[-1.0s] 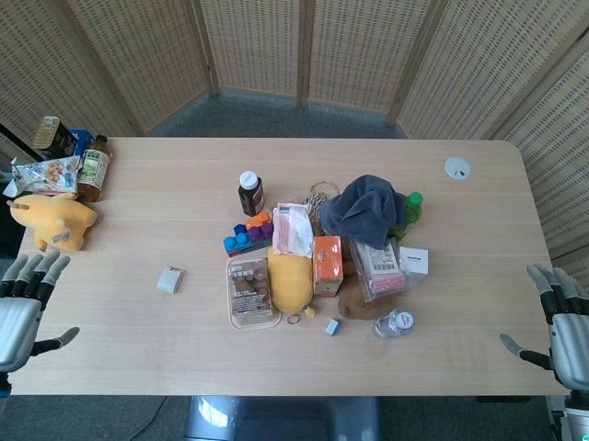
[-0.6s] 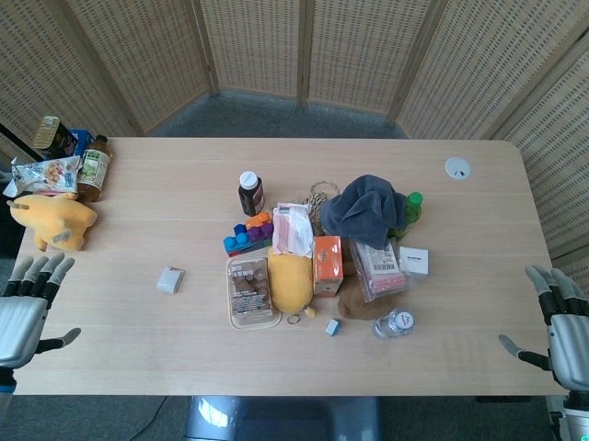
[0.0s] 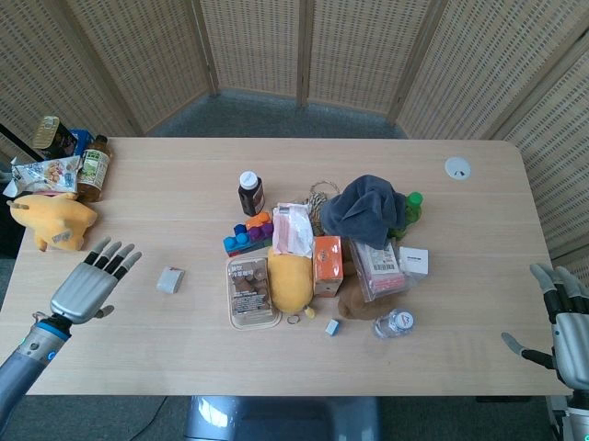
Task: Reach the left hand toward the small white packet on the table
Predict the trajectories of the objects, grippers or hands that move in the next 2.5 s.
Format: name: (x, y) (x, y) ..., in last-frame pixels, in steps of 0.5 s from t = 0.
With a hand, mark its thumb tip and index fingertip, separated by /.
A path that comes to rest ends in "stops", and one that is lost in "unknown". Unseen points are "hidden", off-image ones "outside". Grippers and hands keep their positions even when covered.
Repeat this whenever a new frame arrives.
left robot hand: (112, 308)/(140, 254) (161, 288)/(188, 266) (174, 290)/(202, 266) (178, 289)/(200, 266) (180, 284)/(199, 264) (180, 275)/(197, 259)
right robot hand: (503, 333)/(532, 266) (504, 333)/(535, 265) (508, 332)/(541, 263) stops

